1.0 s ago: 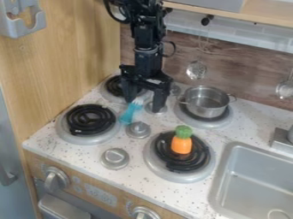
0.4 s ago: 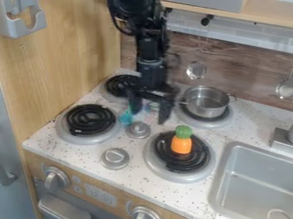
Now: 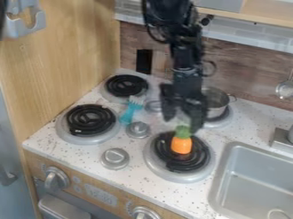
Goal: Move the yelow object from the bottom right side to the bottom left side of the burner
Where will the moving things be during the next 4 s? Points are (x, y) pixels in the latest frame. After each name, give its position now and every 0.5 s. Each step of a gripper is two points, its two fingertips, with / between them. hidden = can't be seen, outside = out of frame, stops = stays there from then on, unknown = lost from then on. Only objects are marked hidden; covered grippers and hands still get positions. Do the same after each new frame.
orange toy carrot: (182, 141) (182, 141) (182, 142) (173, 128) (127, 115) (91, 105) (94, 111) (91, 112) (90, 112)
black robot gripper: (167, 121)/(195, 133) (170, 136)/(195, 148) (170, 142)/(190, 151) (161, 126)/(181, 136) (116, 116)/(136, 121) (80, 109)/(100, 110) (82, 114)/(103, 116) (79, 116)/(103, 118) (81, 107)/(109, 112)

